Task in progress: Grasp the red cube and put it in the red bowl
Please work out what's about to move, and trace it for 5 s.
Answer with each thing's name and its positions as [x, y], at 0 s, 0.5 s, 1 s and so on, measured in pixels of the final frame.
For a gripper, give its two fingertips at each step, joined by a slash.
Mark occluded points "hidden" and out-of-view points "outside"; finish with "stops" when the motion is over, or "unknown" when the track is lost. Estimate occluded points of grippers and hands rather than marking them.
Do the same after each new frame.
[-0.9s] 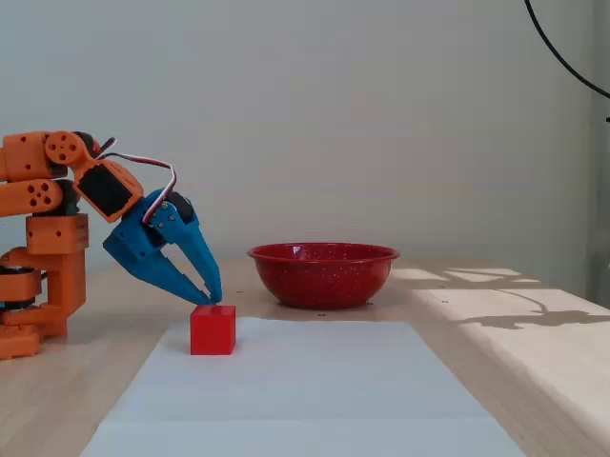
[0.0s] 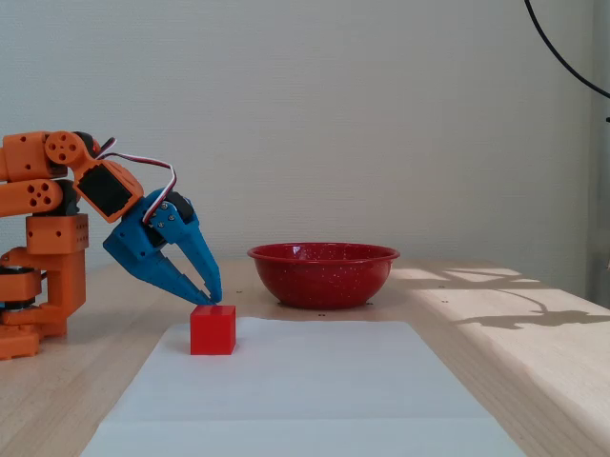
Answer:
red cube: [213, 329] [213, 329] [213, 329] [213, 329] [213, 329] [213, 329] [213, 329] [213, 329] [207, 330] [202, 330] [203, 280]
blue robot gripper: [213, 305]/[219, 300] [187, 313]/[193, 307] [155, 257]/[162, 250] [151, 260]/[201, 242] [147, 263]/[239, 234] [142, 281]/[266, 253] [157, 317]/[281, 287] [160, 345]/[282, 315] [170, 347]/[255, 331] [180, 349]/[228, 348] [180, 295]/[228, 299]

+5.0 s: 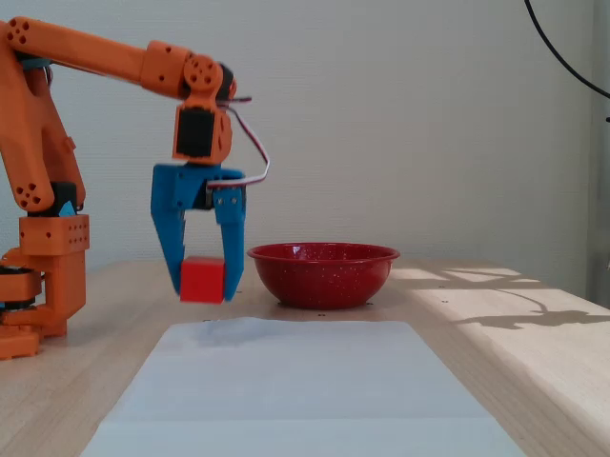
red cube: [203, 280] [251, 178] [287, 180] [299, 224] hidden hidden hidden hidden hidden hidden hidden
blue robot gripper: [180, 295]/[228, 299] [234, 198]/[277, 191] [274, 199]/[308, 185] [289, 246]/[321, 229] [290, 244]/[324, 225] [288, 192]/[295, 186] [268, 193]/[274, 185] [258, 234]/[263, 225] [256, 265]/[261, 257] [233, 289]/[237, 282] [216, 305]/[221, 298]

